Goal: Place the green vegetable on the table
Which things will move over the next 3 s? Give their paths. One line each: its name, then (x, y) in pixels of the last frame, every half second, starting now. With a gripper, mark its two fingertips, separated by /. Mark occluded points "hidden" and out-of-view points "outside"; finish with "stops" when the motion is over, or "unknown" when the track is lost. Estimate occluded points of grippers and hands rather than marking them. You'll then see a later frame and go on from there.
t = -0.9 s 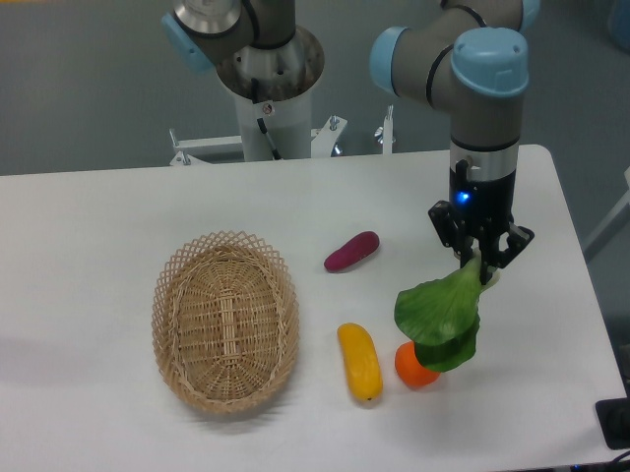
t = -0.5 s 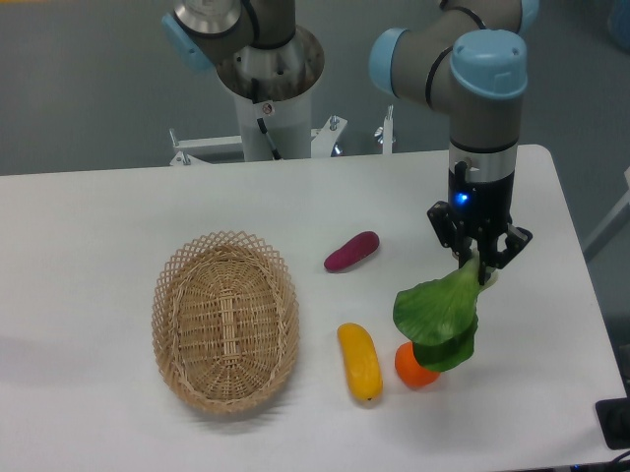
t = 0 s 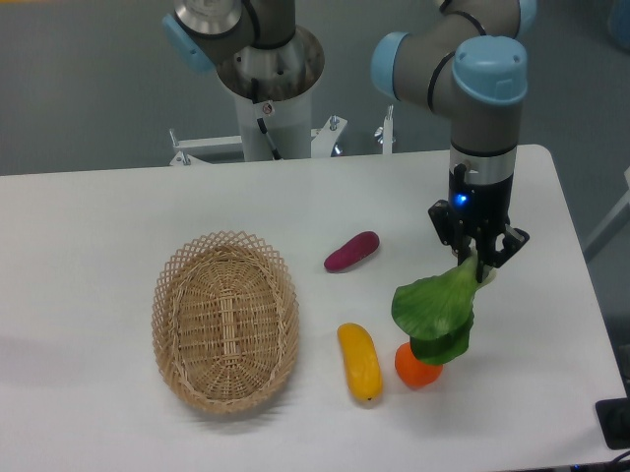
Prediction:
green leafy bok choy: (439, 311) (438, 303) (446, 276) (447, 260) (448, 259) (451, 261) (453, 263)
gripper: (482, 279)/(463, 270) (480, 276)/(464, 266) (491, 259)/(479, 248) (490, 244)/(480, 232) (492, 247)/(474, 227) (505, 250)/(472, 218) (549, 261)/(499, 236)

